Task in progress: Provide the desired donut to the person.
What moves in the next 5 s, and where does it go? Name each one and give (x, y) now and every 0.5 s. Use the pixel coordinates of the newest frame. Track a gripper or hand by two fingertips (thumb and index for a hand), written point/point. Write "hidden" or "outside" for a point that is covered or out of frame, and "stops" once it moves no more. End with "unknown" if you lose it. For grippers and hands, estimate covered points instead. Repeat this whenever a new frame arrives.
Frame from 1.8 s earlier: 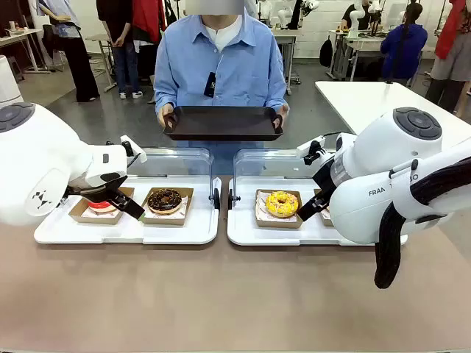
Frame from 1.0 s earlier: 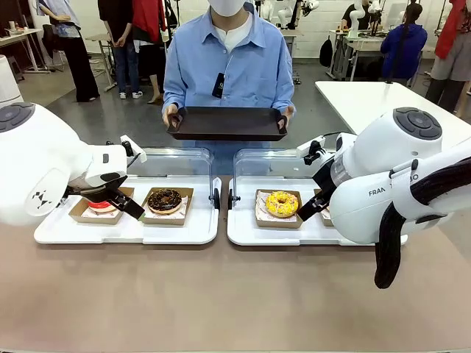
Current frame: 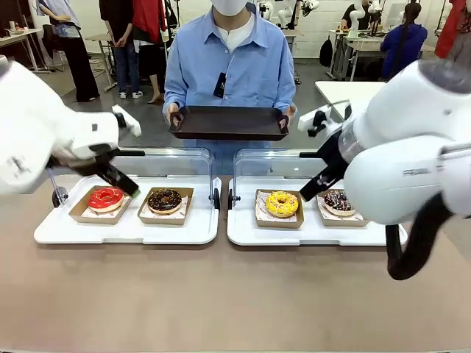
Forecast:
robot's left gripper: (136, 193)/(111, 176) (107, 140)/(79, 120) (106, 141)/(78, 121) (106, 141)/(78, 121) (108, 140)/(96, 128) (61, 138)/(65, 123) (45, 140)/(49, 124) (42, 146)/(50, 129) (25, 156)/(42, 138) (15, 157)/(31, 139) (6, 155)/(22, 137)
robot's right gripper: (333, 179)/(306, 197) (375, 138)/(340, 159) (376, 141)/(342, 162) (376, 142)/(341, 162) (382, 136)/(368, 158) (409, 142)/(418, 165) (415, 146)/(425, 170) (422, 144)/(436, 170) (444, 141)/(460, 165) (452, 144)/(470, 164) (465, 146)/outside

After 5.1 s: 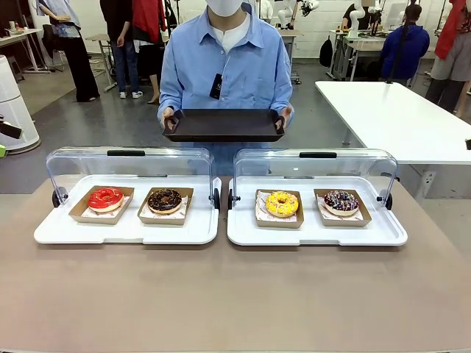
black serving tray: (223, 125) (222, 124) (222, 123) (222, 120) (225, 118) (222, 119) (217, 120) (214, 119) (211, 119) (214, 118) (216, 117)
hand on the left: (173, 113)/(171, 129) (172, 113)/(170, 128) (171, 112)/(169, 126) (173, 110)/(170, 124) (176, 107)/(173, 122) (172, 108)/(169, 123) (164, 109)/(162, 124) (161, 109)/(160, 125) (158, 110)/(157, 125) (163, 107)/(160, 122) (165, 106)/(163, 121)
hand on the right: (283, 113)/(277, 128) (280, 110)/(282, 127) (283, 90)/(286, 101) (276, 109)/(279, 128) (272, 120)/(276, 145) (270, 120)/(275, 147) (267, 121)/(272, 148) (264, 120)/(269, 146) (261, 119)/(265, 145) (262, 112)/(266, 138) (263, 108)/(266, 134)
robot's right gripper: (468, 146)/outside (469, 146)/outside (470, 146)/outside outside (470, 147)/outside (470, 147)/outside (470, 147)/outside (462, 140)/outside (409, 124)/(442, 147) (335, 159)/(350, 183) (318, 174)/(322, 197)

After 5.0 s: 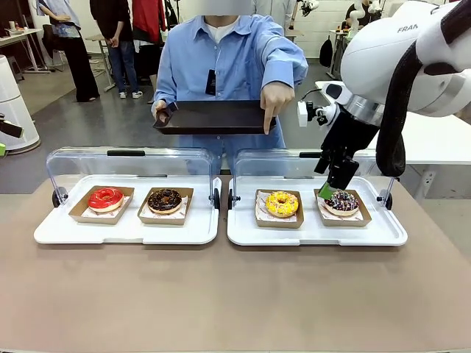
robot's right gripper: (318, 174)/(322, 197) (316, 172)/(321, 195) (313, 174)/(318, 197) (280, 183)/(278, 206) (269, 192)/(264, 213) (268, 194)/(263, 214) (268, 192)/(263, 214) (267, 200)/(263, 223) (259, 211)/(256, 234) stops

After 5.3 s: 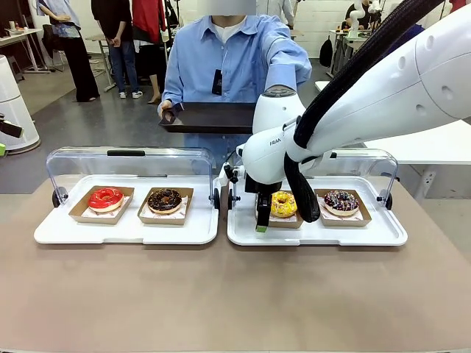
yellow sprinkled donut in cardboard box: (279, 208) (279, 208) (279, 208) (279, 208) (280, 205) (294, 189) (311, 165) (310, 153) stops
black serving tray: (221, 118) (221, 118) (219, 118) (219, 120) (219, 122) (218, 122) (217, 121) (217, 121) (214, 125) (212, 133) (213, 135)
hand on the left: (171, 106)/(168, 120) (171, 106)/(169, 120) (169, 104)/(166, 118) (169, 107)/(166, 120) (168, 109)/(165, 122) (166, 107)/(164, 121) (166, 105)/(163, 120) (167, 105)/(162, 120) (159, 107)/(152, 124) (152, 114)/(145, 135) (152, 115)/(144, 138)
hand on the right: outside outside (286, 105)/(293, 126) (283, 110)/(284, 127) (281, 113)/(277, 128) (280, 113)/(276, 128) (280, 113)/(277, 127) (276, 112)/(278, 127) (276, 114)/(280, 131) (280, 119)/(285, 138) (282, 120)/(287, 140)
robot's right gripper: (262, 210)/(260, 232) (265, 216)/(263, 232) (264, 224)/(264, 229) (264, 226)/(264, 227) (264, 223)/(264, 223) (283, 203)/(283, 204) (294, 179)/(294, 179) (291, 164)/(291, 164) stops

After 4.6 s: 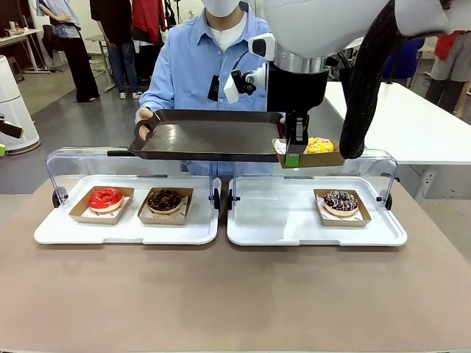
yellow sprinkled donut in cardboard box: (310, 152) (310, 152) (310, 152) (300, 121) (278, 113) (271, 115) (269, 121) (268, 127) stops
hand on the right: (281, 120)/(286, 140) (282, 119)/(287, 140) (283, 119)/(287, 140) (286, 119)/(287, 139) (289, 118)/(288, 138) (291, 117)/(289, 137) (293, 116)/(290, 136) (293, 116)/(291, 135) (294, 116)/(291, 135) (293, 115)/(291, 134) (289, 115)/(289, 132)
robot's right gripper: (292, 165)/(292, 165) (291, 165)/(291, 165) (291, 165)/(291, 165) (282, 132)/(282, 133) (260, 124)/(260, 125) (254, 122)/(254, 123) (250, 130)/(250, 130) (257, 125)/(255, 141) (257, 126)/(256, 141) (258, 124)/(256, 140) (288, 131)/(288, 150)

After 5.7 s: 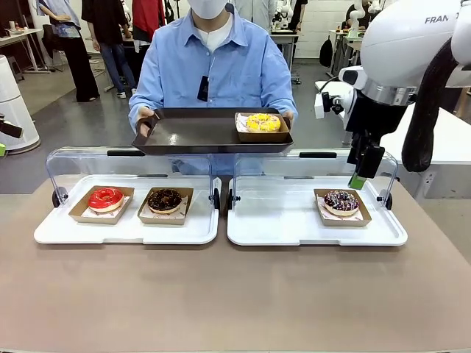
yellow sprinkled donut in cardboard box: (263, 126) (264, 114) (264, 119) (267, 119) (268, 119) (268, 119) (268, 119) (268, 120) (268, 120) stops
black serving tray: (213, 130) (220, 116) (226, 120) stops
hand on the left: (152, 113)/(144, 135) (163, 100)/(156, 118) (176, 105)/(171, 122) (178, 104)/(174, 121) (180, 104)/(174, 122) (180, 104)/(175, 122) (174, 104)/(172, 123) (160, 104)/(165, 125) (140, 107)/(146, 130) (117, 111)/(118, 136) (94, 115)/(90, 142)
hand on the right: (284, 114)/(287, 130) (283, 103)/(284, 118) (282, 108)/(283, 122) (281, 108)/(285, 122) (282, 108)/(286, 122) (282, 108)/(286, 122) (283, 108)/(286, 122) (283, 109)/(287, 123) (282, 109)/(286, 122) (280, 108)/(284, 122) (278, 108)/(283, 121)
robot's right gripper: (353, 165)/(355, 188) (354, 162)/(356, 186) (354, 162)/(356, 186) (354, 162)/(356, 186) (357, 162)/(362, 185) (398, 140)/(428, 161) (431, 161)/(453, 177) (428, 168)/(447, 184) (427, 160)/(447, 178) (424, 156)/(444, 175) (422, 157)/(443, 176)

